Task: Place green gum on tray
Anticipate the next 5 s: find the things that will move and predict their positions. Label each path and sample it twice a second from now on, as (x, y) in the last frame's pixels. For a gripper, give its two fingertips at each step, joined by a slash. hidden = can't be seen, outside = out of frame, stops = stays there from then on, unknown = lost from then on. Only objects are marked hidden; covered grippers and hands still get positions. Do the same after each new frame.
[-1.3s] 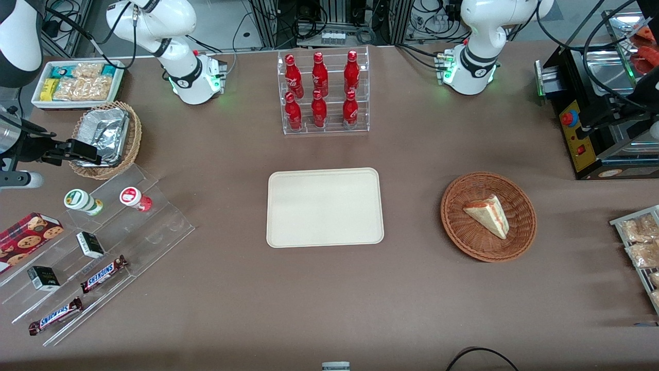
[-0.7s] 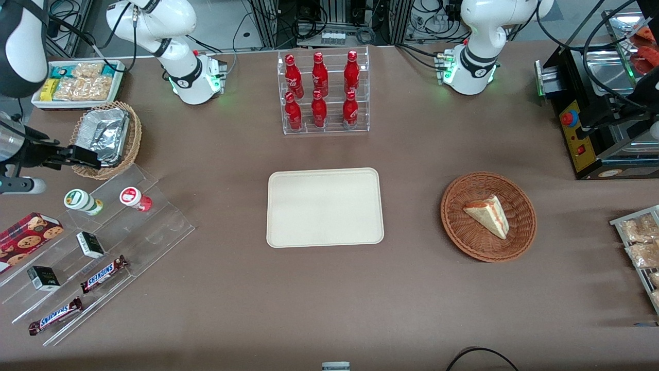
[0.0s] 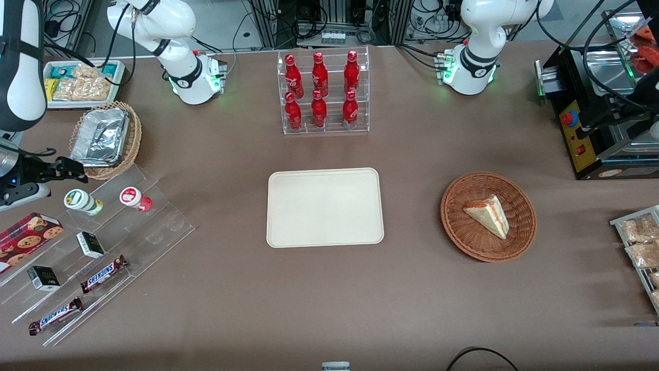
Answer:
green gum bottle: (83, 202) (83, 202) (83, 202) (83, 202) (88, 203) (102, 205) (140, 208) (196, 211) (245, 214) hidden hidden
gripper: (52, 193)/(86, 181) (45, 207)/(76, 186) (53, 209)/(81, 189) (63, 210)/(89, 191) (70, 207)/(87, 195) (77, 207)/(95, 195) (125, 211)/(144, 200) (186, 209)/(205, 202) (237, 211)/(256, 208) (279, 212)/(298, 211) (309, 207)/(326, 208)

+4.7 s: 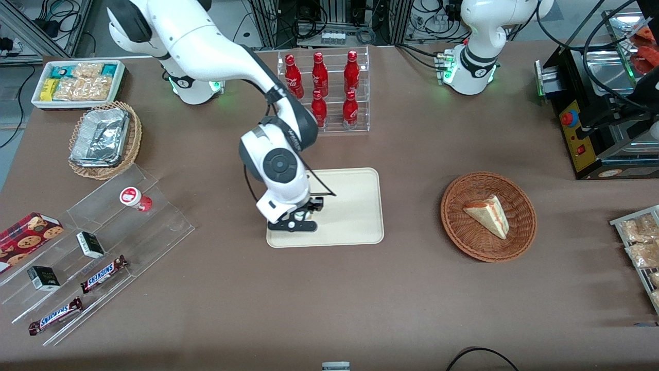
gripper: (294, 211)/(312, 211) (312, 204)/(330, 205) (315, 203)/(332, 204) (316, 204)/(333, 205) (314, 202)/(340, 204) (312, 203)/(339, 204) (301, 197)/(330, 196) (257, 203)/(288, 198) (197, 211)/(229, 209) (130, 205)/(162, 203) (91, 182)/(125, 179)

